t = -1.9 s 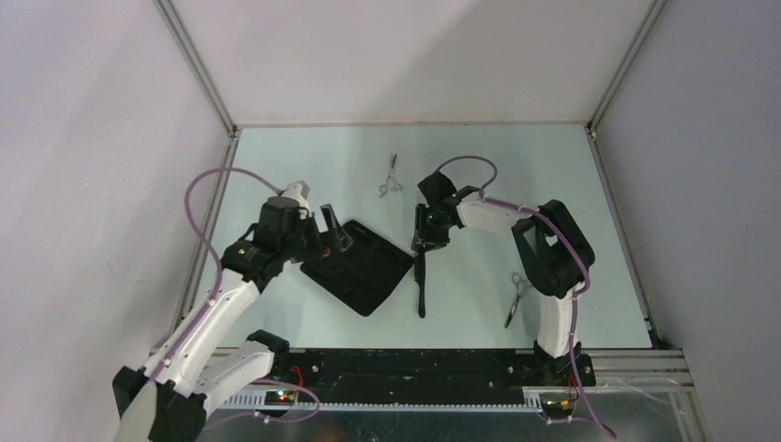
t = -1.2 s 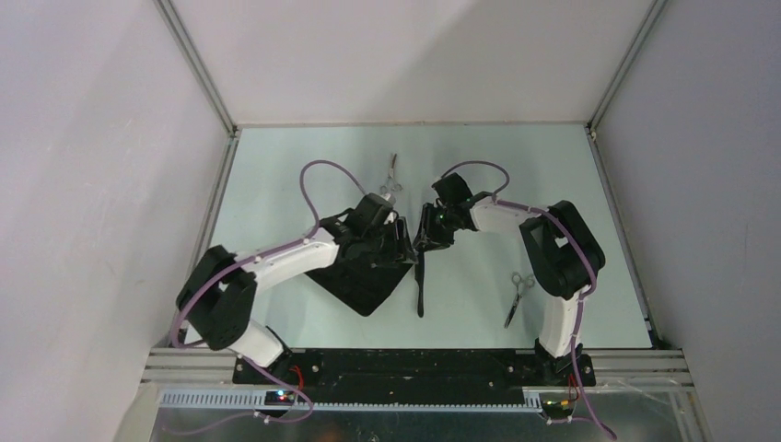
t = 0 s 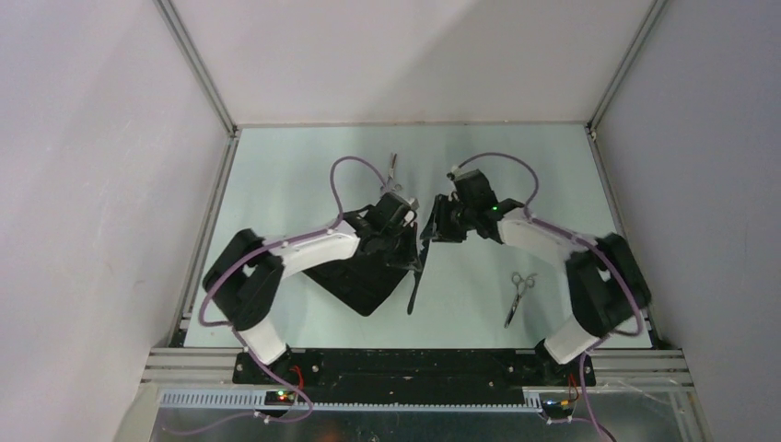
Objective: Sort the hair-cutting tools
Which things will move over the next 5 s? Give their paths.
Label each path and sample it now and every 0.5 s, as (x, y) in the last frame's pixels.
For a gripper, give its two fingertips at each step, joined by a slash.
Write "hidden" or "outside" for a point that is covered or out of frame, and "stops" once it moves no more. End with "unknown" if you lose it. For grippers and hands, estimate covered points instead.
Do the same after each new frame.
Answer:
black comb: (420, 267) (406, 259) (399, 258) (405, 261) (408, 257) (404, 255) (404, 254) (410, 252) (413, 259) (421, 256) (421, 257)
robot's left gripper: (420, 268)/(420, 268) (403, 258)/(403, 258) (396, 270)/(396, 270) (395, 276)/(395, 276) (332, 213)/(360, 223) (286, 224)/(316, 215) (296, 257)/(321, 249) (314, 281)/(334, 273) (321, 285)/(337, 277) (326, 284)/(338, 278) (328, 284)/(338, 279)
robot's right gripper: (422, 235)/(432, 238) (441, 210)/(454, 202) (427, 248)/(431, 232) (422, 254)/(422, 254) (436, 246)/(436, 246) (430, 252)/(430, 252) (426, 257)/(426, 257) (442, 247)/(442, 247) (440, 259)/(440, 259) (446, 256)/(446, 256) (452, 253)/(452, 253)

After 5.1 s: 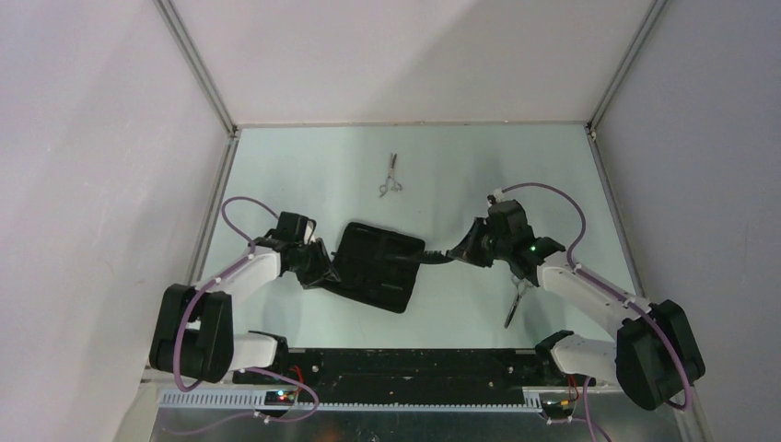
black comb: (420, 258) (406, 260) (424, 258) (418, 256) (410, 255) (401, 254) (394, 254) stops
robot's left gripper: (328, 284)/(339, 279) (330, 284)/(340, 279) (331, 284)/(341, 279) (332, 283)/(341, 279) (332, 284)/(342, 279) (337, 285)/(347, 282) (337, 285)/(347, 282) (330, 285)/(351, 277) (325, 260)/(351, 252) (339, 249)/(359, 245) (346, 256)/(358, 253)
robot's right gripper: (451, 255)/(451, 255) (443, 258)/(443, 258) (457, 255)/(457, 255) (453, 255)/(453, 255) (444, 254)/(444, 254) (422, 254)/(422, 254) (419, 256)/(422, 257) (434, 242)/(460, 247) (453, 256)/(475, 260) (427, 267)/(441, 271) (426, 270)/(432, 273)

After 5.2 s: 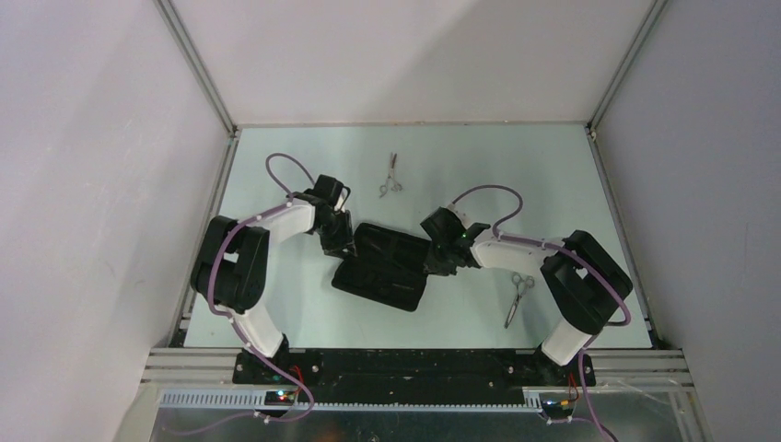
open black tool case: (384, 266) (385, 262) (387, 258) (387, 257) (387, 256) (388, 254) (394, 254) stops
robot's left gripper: (346, 256)/(356, 254) (348, 256)/(355, 255) (349, 257)/(354, 255) (349, 257)/(354, 256) (349, 257)/(355, 256) (350, 257)/(354, 256) (340, 259)/(365, 258) (327, 239)/(360, 236) (315, 264)/(349, 261) (332, 265)/(364, 265) (365, 257)/(395, 260)
robot's right gripper: (426, 270)/(429, 270) (428, 260)/(428, 260) (426, 248)/(426, 248) (427, 246)/(427, 246) (422, 237)/(422, 237) (421, 234)/(421, 233) (425, 213)/(450, 212) (512, 257)/(539, 270) (519, 286)/(536, 297) (514, 295)/(523, 301) (509, 299)/(509, 299)

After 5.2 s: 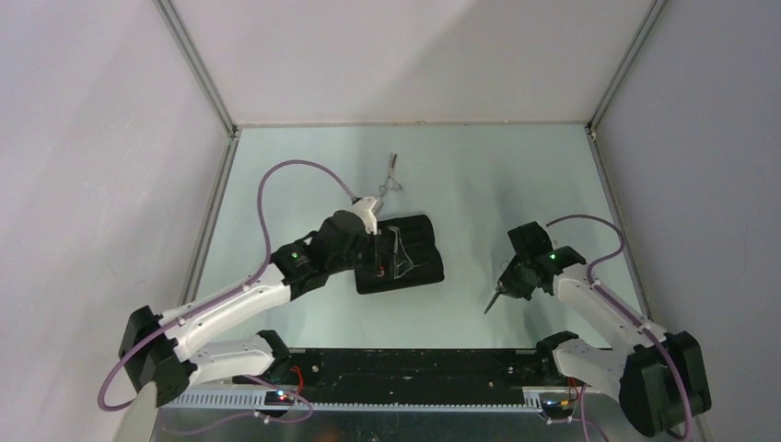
silver scissors: (504, 287) (473, 262) (444, 252) (431, 258) (423, 263) (416, 266) (377, 252) (366, 253) (359, 257) (355, 263) (354, 267)
robot's left gripper: (382, 257)/(411, 263) (416, 254)/(444, 266) (381, 225)/(409, 229) (397, 232)/(418, 234) (406, 250)/(415, 249) (409, 248)/(409, 248) (362, 242)/(362, 242) (350, 245)/(350, 245) (344, 248)/(344, 248) (339, 261)/(339, 261) (340, 264)/(340, 264)
robot's right gripper: (500, 290)/(500, 290) (463, 262)/(463, 262) (447, 260)/(447, 260) (431, 266)/(431, 266) (429, 265)/(429, 265) (424, 271)/(428, 264) (433, 239)/(444, 235) (438, 256)/(444, 255) (447, 275)/(447, 275) stops

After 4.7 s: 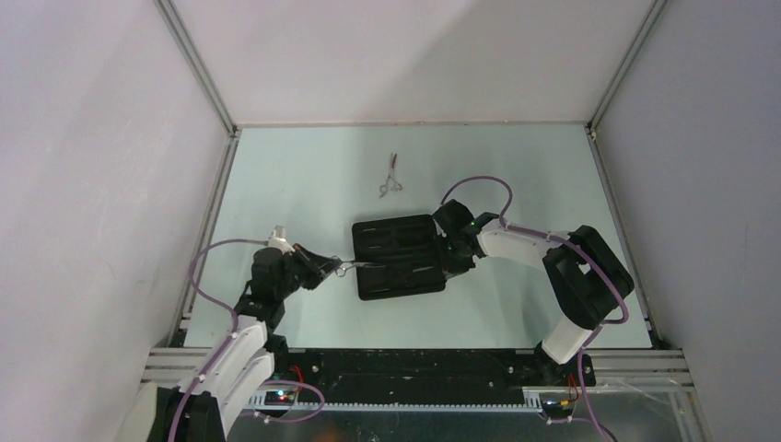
silver scissors: (354, 265) (354, 269) (354, 272) (352, 275) (352, 278) (354, 277) (357, 278) (356, 285) stops
robot's left gripper: (340, 262)/(340, 262) (340, 269)/(340, 269) (340, 273)/(340, 273) (339, 277)/(339, 277) (337, 280)/(337, 280) (340, 279)/(340, 279) (343, 281)/(343, 281) (345, 302)/(345, 302) (337, 302)/(346, 292) (322, 272)/(350, 265) (355, 269)/(376, 277)

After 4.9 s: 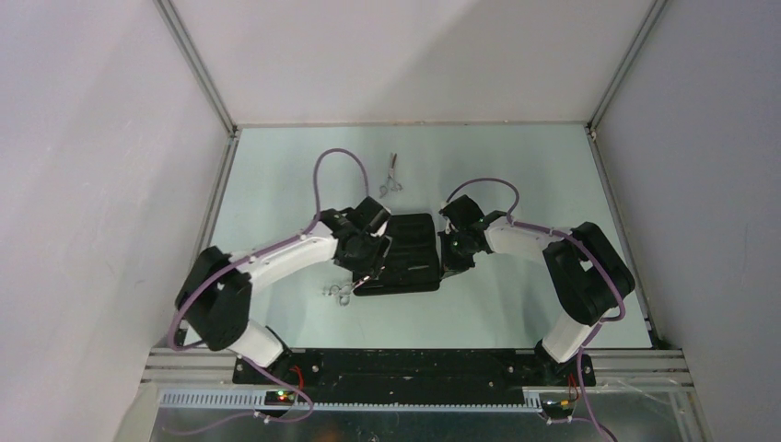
silver scissors: (351, 287) (351, 287) (351, 285) (348, 282) (351, 282) (351, 282) (351, 282) (353, 283) (355, 287) (358, 286) (373, 283)
robot's left gripper: (353, 268)/(375, 275) (362, 278)/(371, 283) (357, 276)/(367, 280) (338, 276)/(353, 280) (330, 274)/(346, 278) (351, 264)/(372, 278) (359, 268)/(374, 283) (364, 275)/(372, 283) (369, 279)/(370, 280) (372, 280)/(372, 281) (389, 273)/(391, 278)

